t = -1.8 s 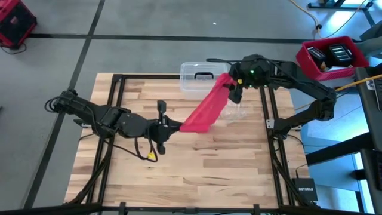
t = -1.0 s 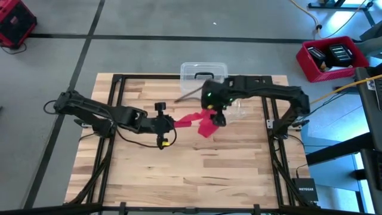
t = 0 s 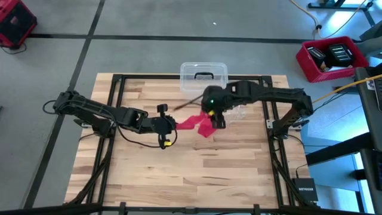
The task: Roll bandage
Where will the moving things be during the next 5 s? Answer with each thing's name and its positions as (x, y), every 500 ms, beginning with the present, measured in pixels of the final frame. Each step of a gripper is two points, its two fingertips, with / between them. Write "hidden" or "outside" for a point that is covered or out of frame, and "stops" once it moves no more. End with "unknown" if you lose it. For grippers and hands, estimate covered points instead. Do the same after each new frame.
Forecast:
pink bandage: (198, 124) (198, 128) (198, 136) (197, 137) (194, 136) (195, 133) (197, 130) (195, 130) (194, 129) (196, 125) (193, 125)
robot's left gripper: (178, 126)/(178, 127) (184, 140)/(184, 141) (187, 153)/(187, 153) (184, 151)/(183, 156) (180, 150)/(179, 156) (177, 148)/(176, 154) (184, 126)/(184, 132) (191, 113)/(192, 119) (192, 116)/(192, 117) (190, 116)/(190, 117) (184, 103)/(186, 109)
robot's right gripper: (208, 115)/(208, 104) (203, 114)/(203, 104) (202, 125)/(202, 116) (201, 127)/(201, 117) (201, 127)/(201, 118) (200, 128)/(200, 118) (200, 127)/(200, 117) (195, 127)/(194, 117) (194, 126)/(193, 116) (208, 123)/(207, 112) (209, 133)/(208, 123)

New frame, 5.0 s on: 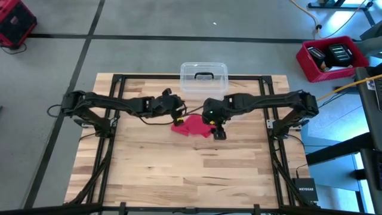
pink bandage: (193, 125) (192, 125) (192, 125) (193, 125) (193, 125) (194, 125) (195, 125) (195, 127) (192, 121) (189, 116) (187, 112)
robot's left gripper: (184, 103)/(186, 109) (167, 128)/(169, 135) (167, 126)/(169, 132) (169, 127)/(171, 133) (174, 133)/(175, 140) (178, 134)/(178, 141) (178, 134)/(178, 137) (178, 127)/(178, 128) (169, 102)/(169, 103) stops
robot's right gripper: (209, 133)/(208, 123) (201, 141)/(200, 131) (191, 143)/(191, 134) (190, 142)/(191, 133) (191, 142)/(191, 133) (191, 143)/(192, 134) (191, 145)/(191, 136) (210, 135)/(209, 125) (215, 119)/(216, 108) (196, 126)/(197, 115) (193, 124)/(194, 113)

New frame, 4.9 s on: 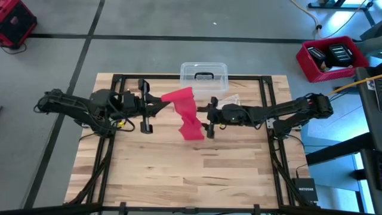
pink bandage: (187, 112) (186, 113) (174, 99) (170, 95) (173, 92) (168, 73) (179, 89) (183, 96) stops
robot's left gripper: (170, 102)/(170, 103) (170, 102)/(170, 103) (147, 88)/(147, 89) (149, 82)/(149, 83) (151, 77)/(151, 79) (144, 55)/(145, 57) (174, 81)/(174, 82) stops
robot's right gripper: (194, 123)/(195, 112) (189, 124)/(190, 122) (195, 121)/(195, 121) (196, 121)/(196, 119) (215, 117)/(216, 106) (231, 108)/(233, 95) (221, 111)/(223, 97) (204, 117)/(206, 105) (204, 115)/(206, 103) stops

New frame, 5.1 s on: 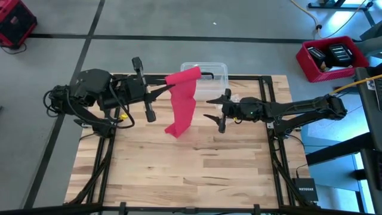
pink bandage: (183, 98) (183, 99) (183, 99) (184, 101) (187, 106) (189, 110) (190, 113) (185, 116) stops
robot's left gripper: (175, 82)/(175, 83) (175, 82)/(175, 83) (175, 82)/(175, 84) (177, 95)/(177, 97) (178, 100)/(178, 101) (184, 99)/(184, 100) (182, 100)/(182, 101) (178, 105)/(178, 106) (168, 93)/(168, 94) stops
robot's right gripper: (204, 114)/(207, 102) (204, 113)/(206, 101) (202, 111)/(205, 99) (201, 118)/(201, 104) (198, 118)/(198, 104) (198, 115)/(198, 105) (199, 105)/(199, 104) (208, 98)/(208, 98) (216, 104)/(216, 104) (211, 118)/(211, 109) (192, 128)/(191, 117)

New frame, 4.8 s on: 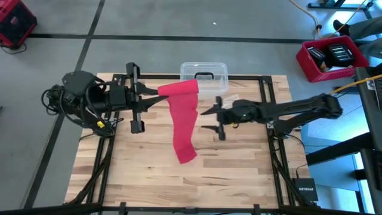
pink bandage: (182, 115) (182, 116) (183, 111) (188, 102) (199, 102) (211, 116) (211, 121) (211, 122) (231, 136) (240, 121) (244, 108)
robot's left gripper: (169, 94)/(169, 95) (170, 95)/(170, 97) (170, 95)/(170, 97) (169, 70)/(169, 71) (171, 58)/(171, 59) (182, 77)/(182, 78) (171, 75)/(171, 76) (172, 76)/(172, 77) (183, 105)/(183, 106) (184, 133)/(183, 134) (183, 149)/(183, 149)
robot's right gripper: (201, 127)/(200, 115) (187, 131)/(185, 120) (186, 128)/(185, 125) (202, 140)/(202, 140) (224, 159)/(224, 159) (239, 168)/(239, 168) (241, 171)/(241, 171) (246, 177)/(246, 177) (255, 153)/(255, 153) (275, 97)/(275, 97) (289, 62)/(289, 62)

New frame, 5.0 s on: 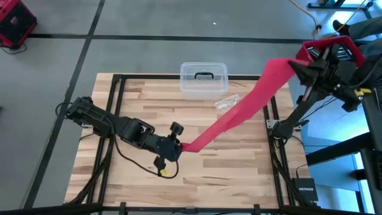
pink bandage: (244, 107) (241, 119) (238, 128) (233, 128) (226, 128) (218, 128) (212, 123) (213, 109) (214, 106) (215, 110) (214, 106)
robot's left gripper: (184, 149)/(183, 150) (185, 168)/(184, 169) (181, 180)/(180, 181) (186, 172)/(185, 173) (186, 171)/(186, 172) (188, 169)/(188, 170) (195, 135)/(195, 136) (199, 102)/(199, 103) (199, 105)/(199, 106) (199, 105)/(199, 106) (198, 113)/(198, 114)
robot's right gripper: (289, 61)/(289, 61) (290, 58)/(290, 58) (285, 63)/(285, 63) (278, 72)/(278, 72) (251, 78)/(251, 78) (240, 76)/(240, 76) (217, 100)/(217, 100) (207, 115)/(207, 115) (211, 111)/(212, 104) (215, 123)/(215, 114) (222, 103)/(224, 94)

